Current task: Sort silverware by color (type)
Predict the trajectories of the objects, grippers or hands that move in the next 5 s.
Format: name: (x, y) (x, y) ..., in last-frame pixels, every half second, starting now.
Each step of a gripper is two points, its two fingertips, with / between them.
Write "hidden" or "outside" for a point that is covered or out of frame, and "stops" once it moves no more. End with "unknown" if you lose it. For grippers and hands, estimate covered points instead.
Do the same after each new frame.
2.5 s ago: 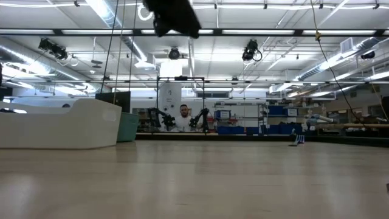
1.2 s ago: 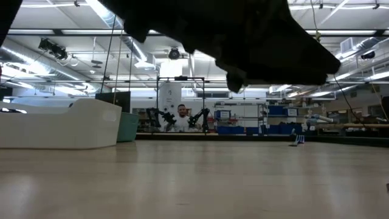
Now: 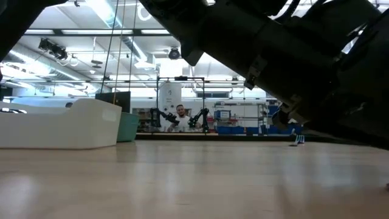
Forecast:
green-handled fork: (388, 188) (379, 183) (354, 168) (329, 156) (329, 155) (335, 155) (296, 143) (245, 99) (175, 40) (126, 15) hidden
robot's left gripper: outside outside (337, 188)/(357, 197) (314, 180)/(327, 182) (327, 189)/(334, 191) (344, 193)/(346, 194) (300, 146)/(301, 146) (251, 113)/(252, 113) (177, 32)/(177, 31) (92, 17)/(91, 17) (60, 79)/(59, 79)

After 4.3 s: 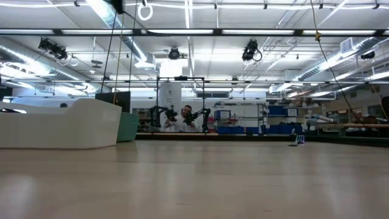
robot's left gripper: (121, 14)/(120, 14) (74, 50)/(73, 50) (55, 106)/(54, 107) (66, 110)/(66, 111) (117, 57)/(116, 51) (127, 40)/(124, 34) (131, 52)/(128, 48) (134, 48)/(131, 44) (139, 40)/(136, 36) (147, 26)/(142, 24) (153, 33)/(150, 32)
robot's right gripper: outside outside outside outside outside (221, 43)/(228, 44) (249, 88)/(257, 90) (279, 110)/(288, 111) (291, 130)/(302, 131) (293, 136)/(303, 138) (294, 145)/(305, 146)

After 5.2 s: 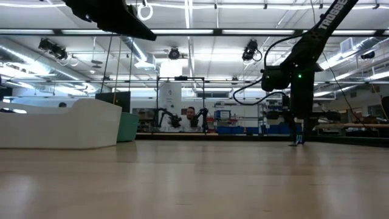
blue-handled fork: (298, 141) (301, 142) (293, 117) (259, 77) (224, 37) (210, 46) (211, 44) (210, 44) (211, 46) (214, 51) (213, 53)
robot's left gripper: (156, 38)/(153, 37) (157, 43)/(155, 41) (157, 46)/(156, 45) (160, 52)/(161, 49) (166, 40)/(168, 35) (189, 40)/(192, 35) (196, 35)/(199, 30) (198, 30)/(200, 25) (204, 34)/(206, 28) (211, 38)/(214, 33) (211, 39)/(214, 34)
robot's right gripper: (296, 144)/(303, 144) (299, 145)/(300, 145) (285, 124)/(285, 124) (256, 70)/(257, 71) (220, 28)/(220, 28) (206, 38)/(207, 38) (207, 36)/(207, 37) (206, 36)/(206, 36) (206, 37)/(206, 38) (209, 42)/(209, 43) (210, 46)/(211, 47)

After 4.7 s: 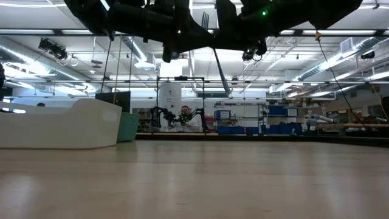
blue-handled fork: (216, 53) (211, 52) (207, 52) (203, 50) (200, 48) (197, 46) hidden hidden hidden hidden hidden
robot's left gripper: (211, 40)/(214, 35) (212, 36)/(215, 31) (213, 34)/(215, 29) (215, 32)/(216, 29) (216, 29)/(216, 29) (210, 26)/(210, 26) (147, 32)/(147, 32) (90, 85)/(90, 85) (100, 85)/(99, 83) (105, 38)/(104, 34) (96, 69)/(94, 66)
robot's right gripper: (210, 45)/(210, 45) (211, 48)/(212, 48) (206, 46)/(207, 46) (204, 45)/(205, 45) (202, 43)/(202, 43) (200, 38)/(202, 40) (212, 12)/(215, 17) (216, 16)/(218, 21) (218, 12)/(221, 17) outside (248, 4)/(249, 10)

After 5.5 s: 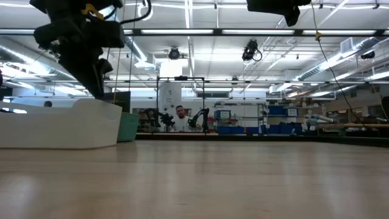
white plastic bin: (58, 124) (61, 124) (61, 124) (61, 124) (61, 124) (61, 124) (55, 124) (50, 123) stops
robot's left gripper: (103, 98)/(100, 96) (104, 117)/(102, 118) (98, 117)/(96, 117) (105, 113)/(104, 114) (106, 118)/(104, 119) (107, 131)/(106, 132) (98, 124)/(98, 124) (57, 109)/(56, 109) (58, 109)/(58, 109) (51, 121)/(50, 121) (86, 82)/(85, 79)

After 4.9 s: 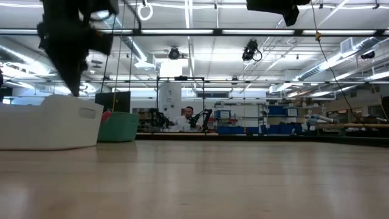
robot's left gripper: (75, 98)/(74, 97) (85, 39)/(84, 34) (83, 48)/(78, 42) (67, 63)/(57, 56) (63, 68)/(51, 63) (64, 60)/(53, 53) (74, 61)/(64, 55) (96, 51)/(92, 45) (101, 48)/(98, 42) (104, 52)/(102, 47) (104, 52)/(102, 47)
robot's right gripper: (248, 2)/(248, 9) outside (283, 22)/(282, 27) (295, 31)/(291, 37) (297, 36)/(293, 41) (297, 45)/(293, 49) (297, 30)/(294, 36) (292, 69)/(291, 72) (293, 63)/(293, 66) (295, 72)/(294, 74) (294, 71)/(294, 74)

